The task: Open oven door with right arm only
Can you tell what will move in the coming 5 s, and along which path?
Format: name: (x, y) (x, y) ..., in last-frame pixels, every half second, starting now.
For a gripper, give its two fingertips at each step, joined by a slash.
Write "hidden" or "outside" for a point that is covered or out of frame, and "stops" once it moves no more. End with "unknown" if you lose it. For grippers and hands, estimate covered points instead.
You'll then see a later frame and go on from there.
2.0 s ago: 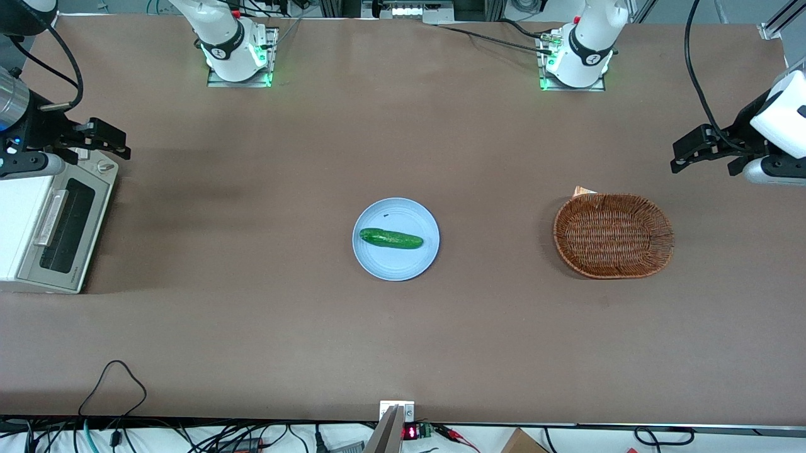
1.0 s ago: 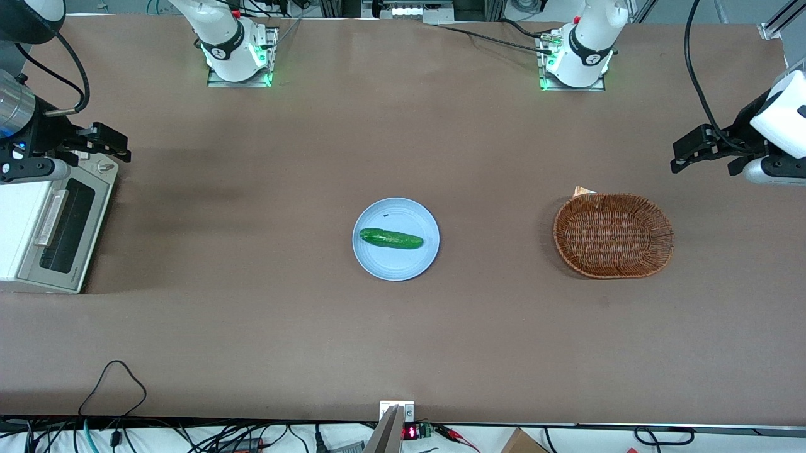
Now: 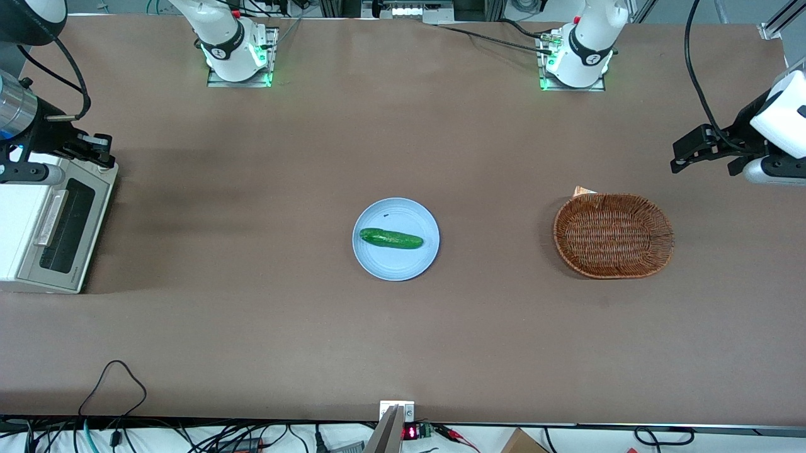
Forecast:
toaster oven door: (66, 229) (66, 229) (66, 229) (66, 229) (66, 229) (66, 229) (66, 229) (66, 229) (68, 229) (74, 229) (82, 230)
left gripper: (113, 166)/(111, 152) (114, 176)/(112, 162) (100, 198)/(99, 184) (78, 216)/(77, 204) (67, 220)/(64, 210) (58, 223)/(53, 216) (58, 224)/(52, 218) (59, 224)/(53, 218) (66, 223)/(59, 218) (77, 223)/(70, 218) (93, 224)/(84, 219)

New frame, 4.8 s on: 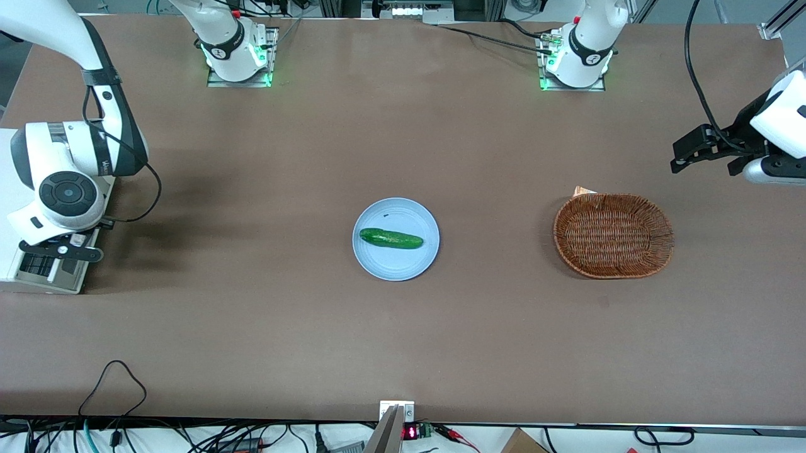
toaster oven door: (77, 229) (88, 230) (97, 232) (105, 234) (112, 237) (119, 239) stops
left gripper: (83, 223)/(74, 218) (103, 225)/(94, 220) (117, 229)/(108, 224) (127, 234)/(119, 229) (138, 238)/(129, 234) (147, 242)/(138, 239) (149, 245)/(140, 242) (150, 246)/(142, 242) (152, 246)/(143, 243) (156, 247)/(148, 242) (167, 241)/(161, 233)

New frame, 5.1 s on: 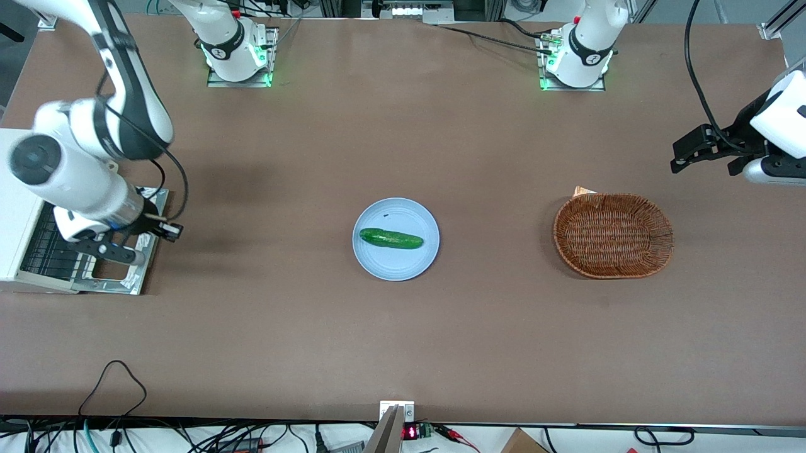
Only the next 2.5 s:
left gripper: (170, 239)/(165, 230) (149, 207)/(149, 195) (146, 196)/(145, 185) (151, 194)/(151, 184) (149, 192)/(148, 182) (146, 191)/(145, 180)

